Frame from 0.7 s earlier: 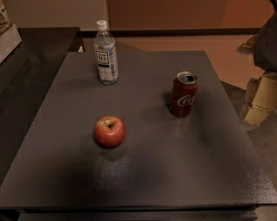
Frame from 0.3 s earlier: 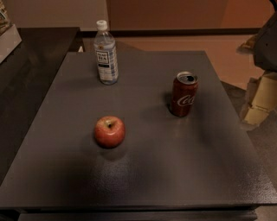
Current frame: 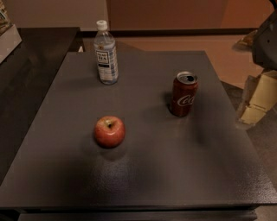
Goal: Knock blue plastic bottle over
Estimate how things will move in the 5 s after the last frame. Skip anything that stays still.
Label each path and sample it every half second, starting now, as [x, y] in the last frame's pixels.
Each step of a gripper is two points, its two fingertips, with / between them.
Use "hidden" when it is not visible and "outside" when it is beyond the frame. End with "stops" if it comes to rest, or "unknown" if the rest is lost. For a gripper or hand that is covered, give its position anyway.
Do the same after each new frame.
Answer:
robot gripper: [242, 126]/[233, 47] [207, 117]/[208, 38] [171, 108]/[187, 33] [137, 99]/[167, 31] [113, 93]/[146, 33] [97, 92]/[129, 38] [91, 87]/[122, 39] [90, 79]/[121, 37] [90, 72]/[119, 35] [86, 69]/[116, 33] [89, 61]/[108, 39]

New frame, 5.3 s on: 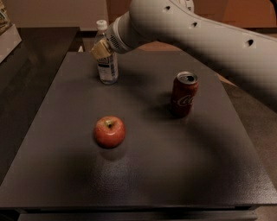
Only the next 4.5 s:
clear plastic bottle with blue and white label: [106, 55] [105, 54] [102, 50] [108, 47] [113, 54] [116, 62] [117, 69] [119, 75] [120, 79] [121, 84]
robot gripper: [93, 55]/[101, 45] [93, 53]/[99, 45] [90, 50]/[96, 42] [95, 48]/[100, 41] [101, 55]/[105, 47] [105, 65]/[108, 55] [106, 74]/[109, 64] [109, 82]/[110, 71] [111, 88]/[112, 76] [112, 94]/[113, 82]

